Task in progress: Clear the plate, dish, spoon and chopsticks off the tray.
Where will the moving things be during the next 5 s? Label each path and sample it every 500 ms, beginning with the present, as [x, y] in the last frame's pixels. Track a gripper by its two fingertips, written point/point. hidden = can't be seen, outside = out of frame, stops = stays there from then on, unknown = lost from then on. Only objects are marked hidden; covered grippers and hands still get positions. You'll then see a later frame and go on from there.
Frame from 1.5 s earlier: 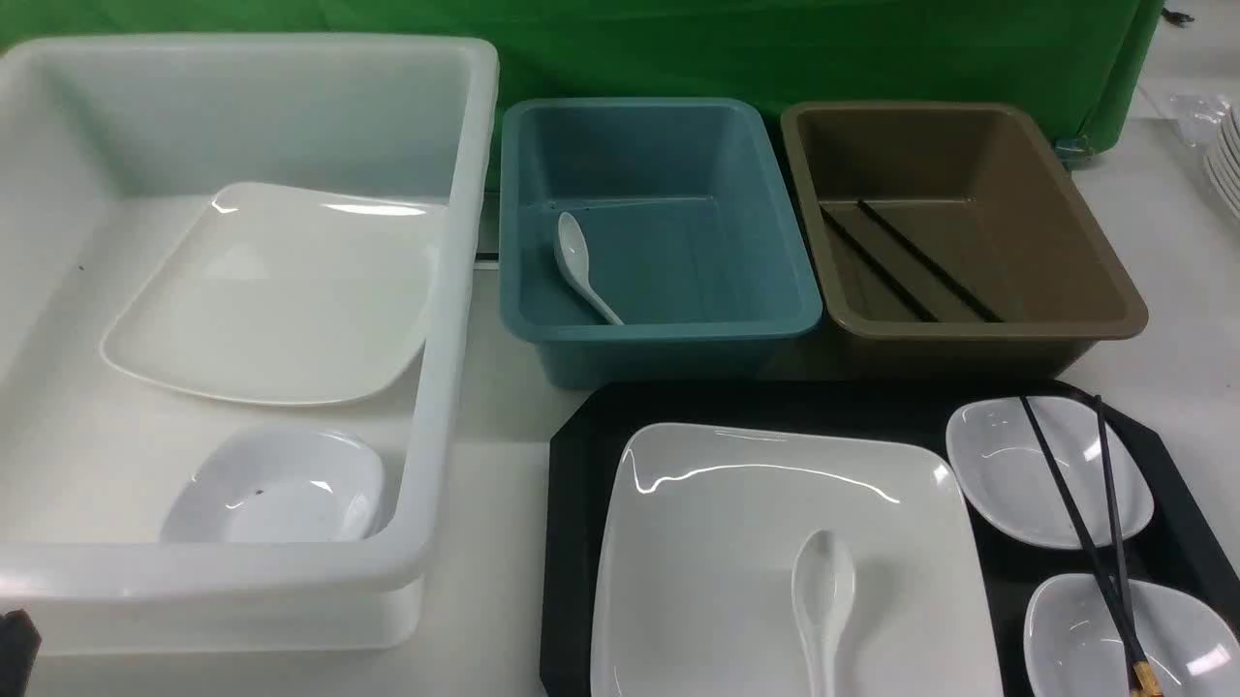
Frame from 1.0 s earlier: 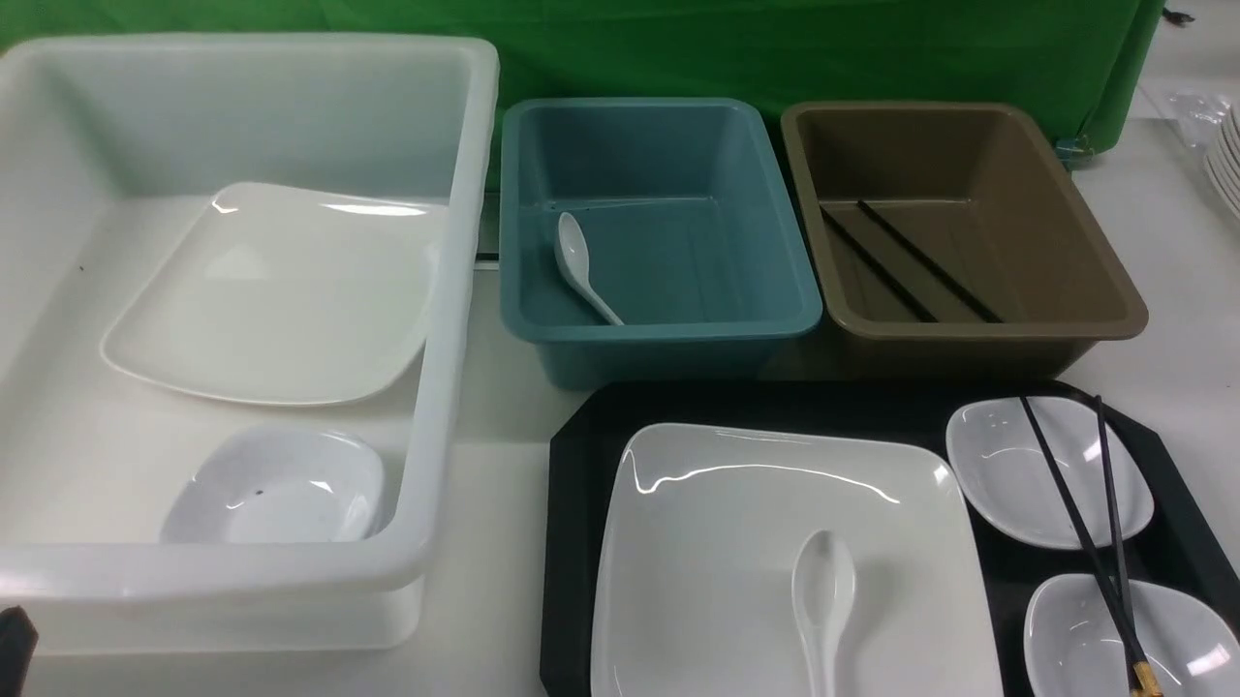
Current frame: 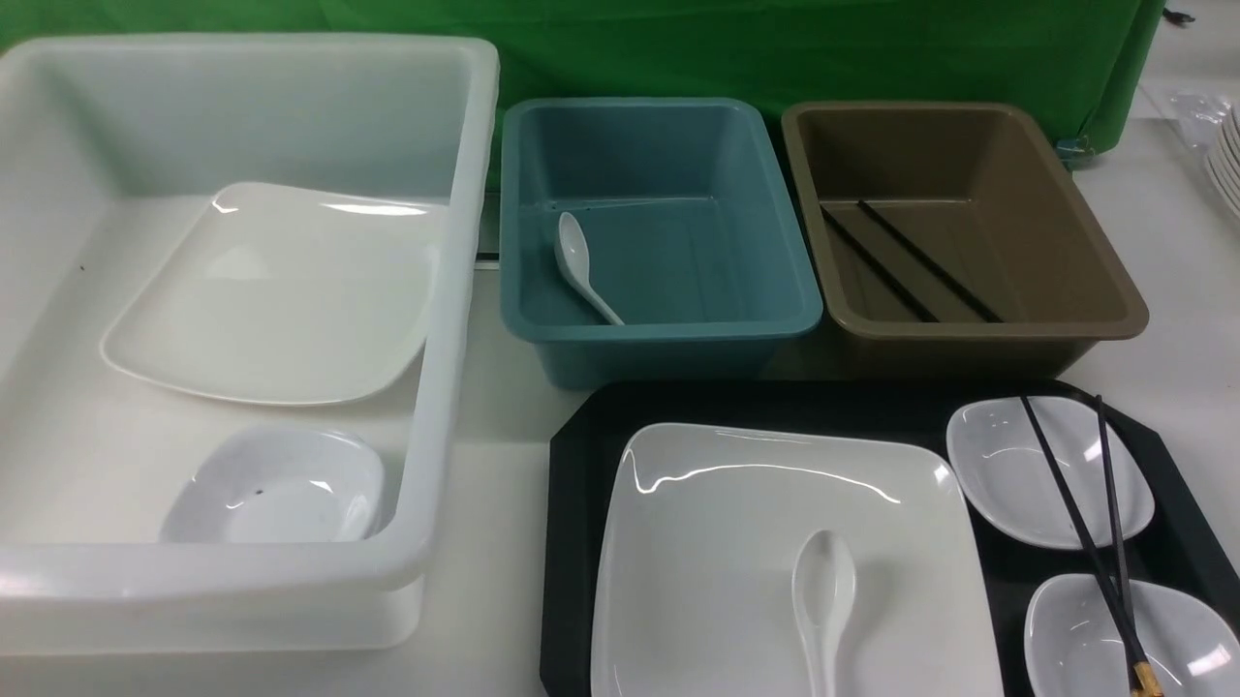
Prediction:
black chopstick with gold band: [1091, 548] [1091, 548] [1091, 548] [1091, 548] [1091, 548] [1092, 549] [1099, 549] [1102, 543] [1041, 471] [990, 228] [917, 187]
black chopstick with gold band: [1118, 550] [1118, 550] [1118, 550] [1118, 550] [1118, 550] [1113, 550] [1108, 549] [1112, 543] [1053, 473] [999, 237] [946, 192]
robot's left gripper: outside [33, 433]/[40, 431] [128, 504]/[135, 504] [143, 516]/[150, 516] [145, 516]/[151, 516] [153, 514]/[159, 514] [154, 513]/[161, 513] [156, 508]/[162, 508] [164, 506]/[170, 506] [165, 473]/[171, 472] [167, 471]/[173, 470]
robot's right gripper: outside outside outside [1081, 458]/[1184, 448] [1039, 490]/[1129, 484] [1040, 497]/[1112, 495] [1061, 498]/[1078, 498] [1076, 487]/[1085, 487] [980, 411]/[988, 412] [997, 42]/[1004, 44] [944, 109]/[961, 114]

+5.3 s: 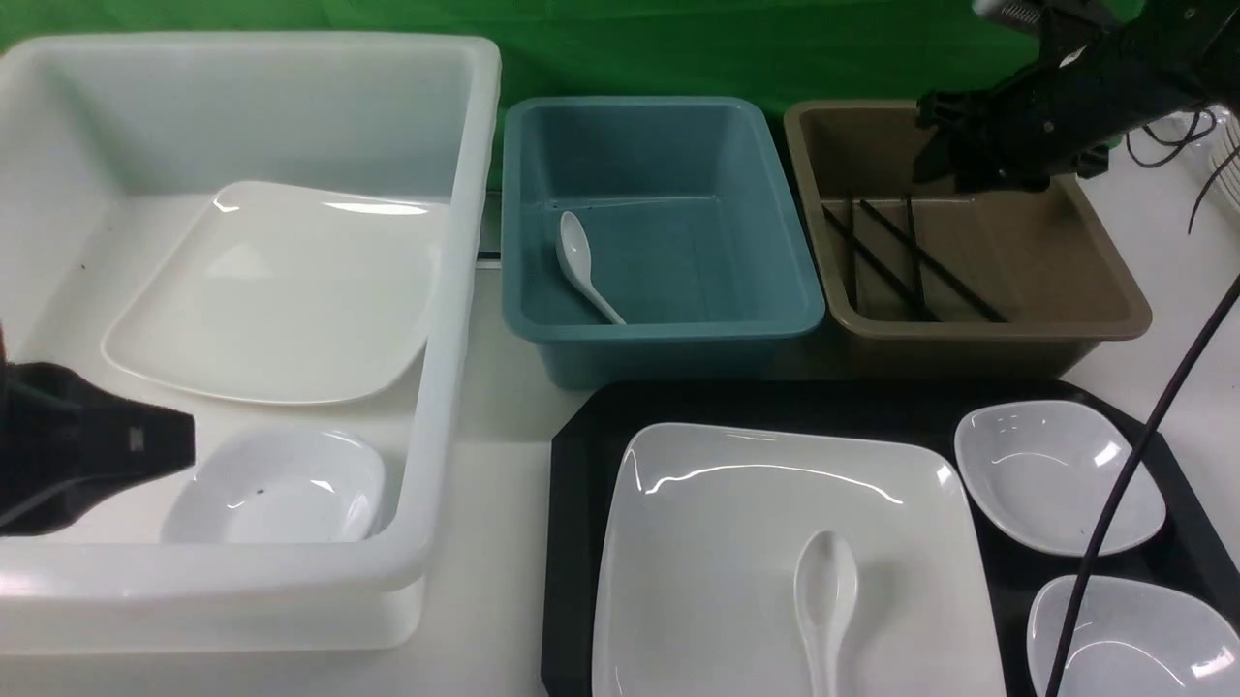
white ceramic spoon: [823, 612] [823, 612] [823, 612] hidden hidden [867, 600] [792, 481] [717, 362] [663, 275] stops
robot's left gripper: [175, 444]/[175, 444] [300, 451]/[300, 451] [546, 589]/[546, 589] [813, 665]/[840, 681] [786, 694]/outside [802, 677]/[816, 685] [704, 179]/[717, 181] [619, 203]/[662, 204] [509, 77]/[515, 78] [368, 343]/[370, 343] [282, 473]/[284, 473]
robot's right gripper: [921, 166]/[960, 176] [1126, 110]/[1136, 110] [1116, 378]/[1150, 370] outside outside outside outside outside outside outside outside

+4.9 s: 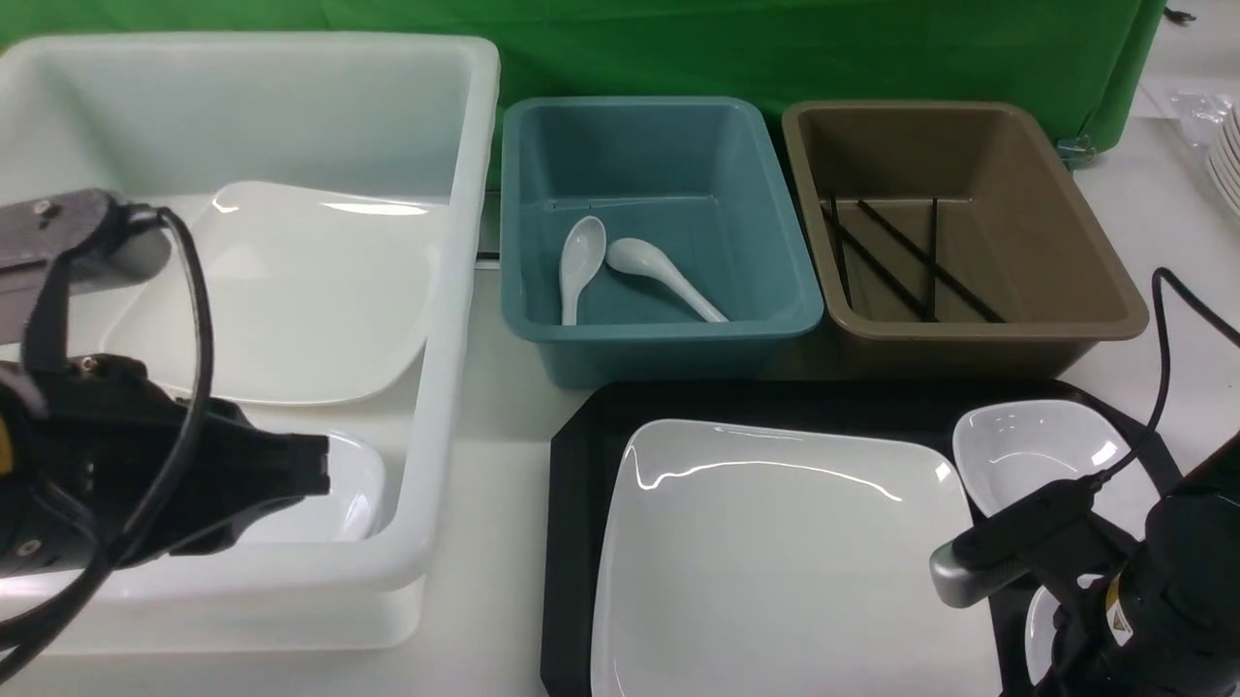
small white dish: [1137, 656] [1131, 607] [1126, 558] [1120, 509] [713, 273] [331, 283] [261, 407] [274, 476] [277, 488] stops
robot's left gripper: [283, 475]/[285, 475] [282, 472]/[284, 472] [281, 472]/[283, 472] [225, 436]/[226, 436] outside outside outside outside [116, 419]/[119, 418] [246, 445]/[248, 445] [244, 451]/[247, 451]
robot's right gripper: outside outside outside [1100, 505]/[1111, 500] [825, 209]/[834, 203] [269, 268]/[278, 259] [250, 441]/[258, 428] [261, 502]/[312, 435] [758, 29]/[762, 26] [1126, 546]/[1194, 510] [1036, 565]/[1107, 520]

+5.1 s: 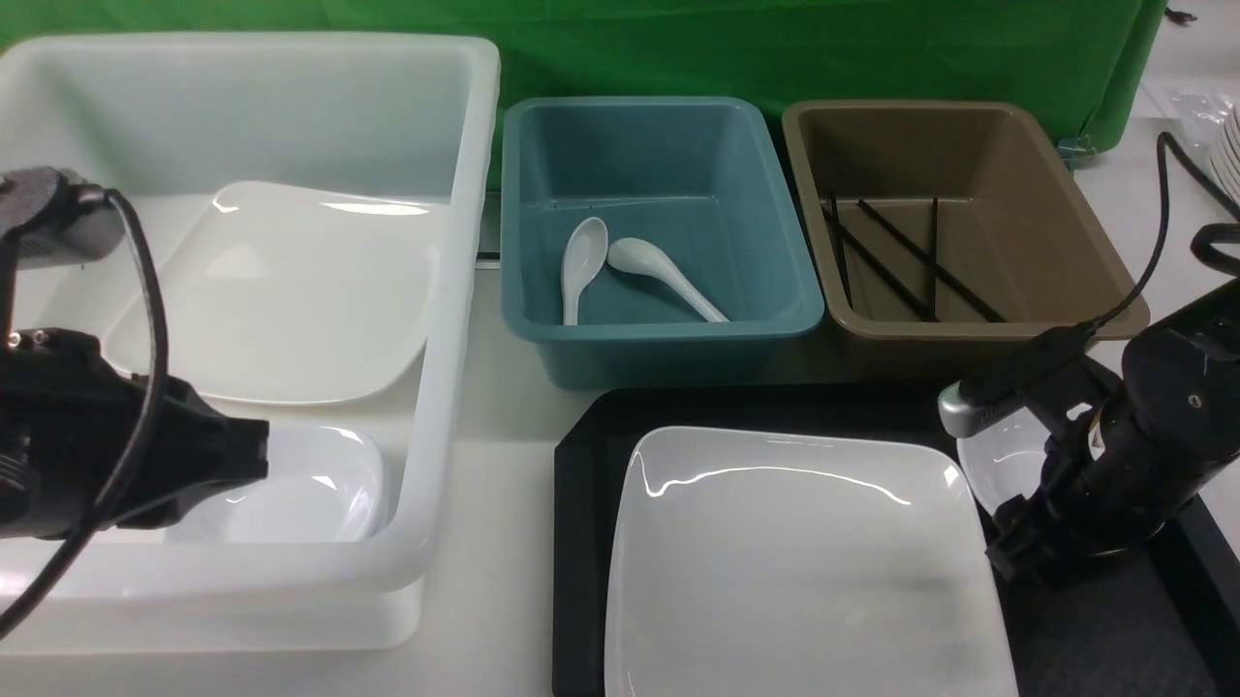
small white dish: [1062, 472] [1110, 474] [1089, 376] [448, 237] [273, 390] [277, 468] [278, 478] stops
large white square plate: [808, 590] [841, 585] [845, 585] [846, 585] [847, 585] [847, 585] [847, 585] [847, 585] [892, 591] [949, 598] [976, 598]
black serving tray: [911, 571] [944, 575] stops
robot's left gripper: [244, 453]/[246, 453] [243, 461]/[246, 461] [188, 460]/[191, 460] outside outside outside [167, 383]/[170, 382] [443, 545]/[443, 545] [585, 563]/[585, 563] [586, 566]/[586, 566] [708, 470]/[708, 470]
robot's right gripper: [1023, 564]/[1092, 520] [1036, 539]/[1056, 522] [1051, 385]/[1061, 381] [416, 228]/[425, 218] [238, 467]/[245, 458] [228, 511]/[293, 431] [751, 83]/[758, 77] [1105, 554]/[1153, 555] [995, 658]/[1056, 663] [1126, 640]/[1146, 642] [1154, 630]/outside

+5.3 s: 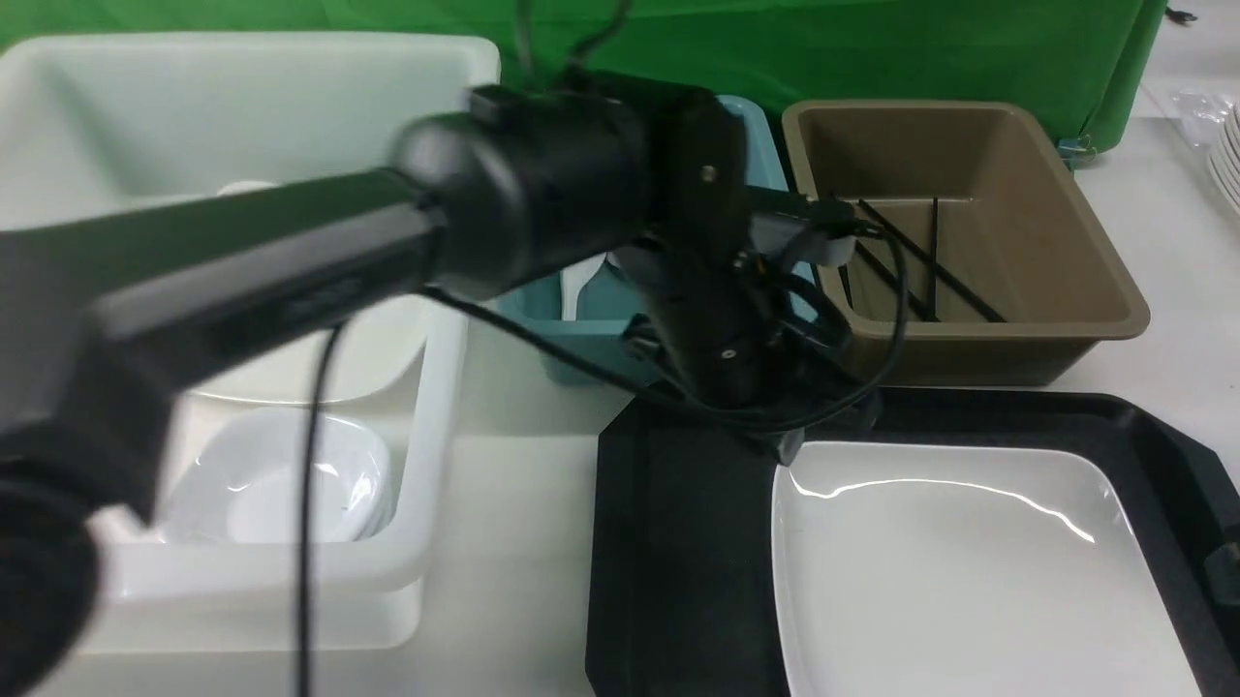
large white square plate: [976, 598] [976, 598] [1004, 599] [1019, 582] [964, 545] [895, 513] [849, 469] [797, 394] [715, 269] [465, 58] [136, 0]
robot's left gripper: [773, 447]/[787, 452] [761, 465]/[837, 499] [833, 508]/[854, 513] [858, 465]/[866, 467] [836, 390]/[839, 391] [798, 321]/[801, 323] [778, 272]/[782, 273] [736, 213]/[739, 214] [603, 81]/[608, 81] outside outside
robot's right gripper: [1220, 576]/outside [1232, 534]/outside [1227, 512]/outside [1227, 510]/outside [1227, 510]/outside [1226, 502]/outside [1225, 498]/outside [1225, 491]/outside [1225, 483]/outside [1224, 478]/outside [1224, 466]/outside

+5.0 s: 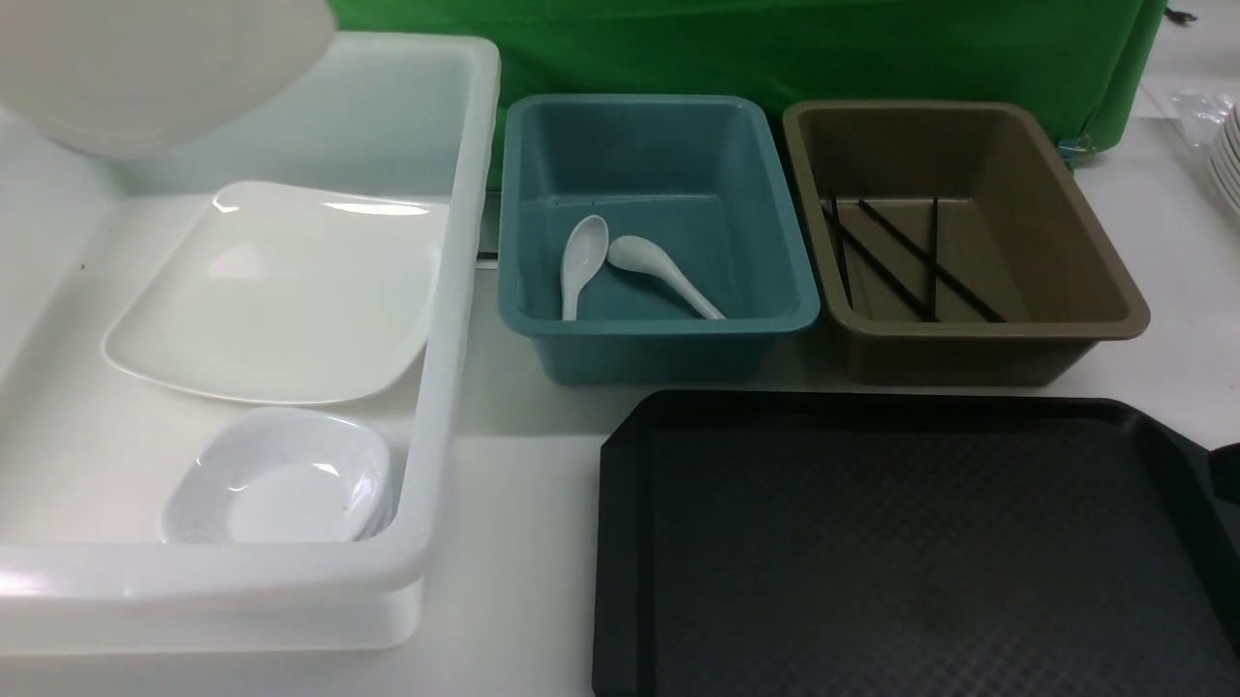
large white square plate: [136, 0] [136, 81] [256, 230] [265, 259] [279, 288] stops
robot's left gripper: outside outside [75, 212]/[78, 210] [106, 306]/[114, 300] [48, 333]/[124, 301] [240, 22]/[242, 22] [182, 169]/[182, 169] [70, 483]/[72, 483] [51, 467]/[53, 468] [21, 475]/[24, 476] [8, 625]/[12, 625]
robot's right gripper: [1224, 466]/outside [1224, 463]/outside [1225, 441]/outside [1224, 440]/outside [1225, 454]/outside outside outside outside outside outside outside

